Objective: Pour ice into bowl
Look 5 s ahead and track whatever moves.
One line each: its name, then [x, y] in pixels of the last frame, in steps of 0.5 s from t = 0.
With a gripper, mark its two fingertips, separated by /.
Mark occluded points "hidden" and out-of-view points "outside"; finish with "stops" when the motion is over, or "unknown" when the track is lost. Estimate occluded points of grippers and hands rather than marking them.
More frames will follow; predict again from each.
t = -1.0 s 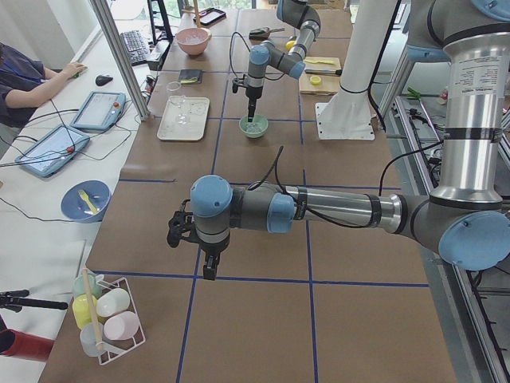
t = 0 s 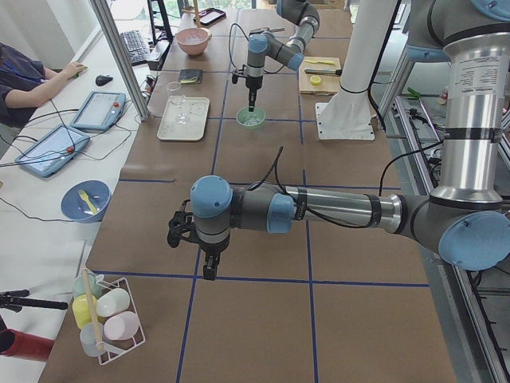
small green bowl: [251, 118] [252, 92] [253, 71] [254, 50] [255, 50] stops
robot's right gripper: [250, 110]/[250, 110] [251, 85]/[251, 85] [247, 63]/[247, 63] [250, 44]/[250, 43] [252, 45]/[252, 44] [251, 48]/[251, 47] [251, 48]/[248, 44] [246, 30]/[243, 24] [247, 9]/[245, 1] [255, 7]/[254, 1] [258, 7]/outside

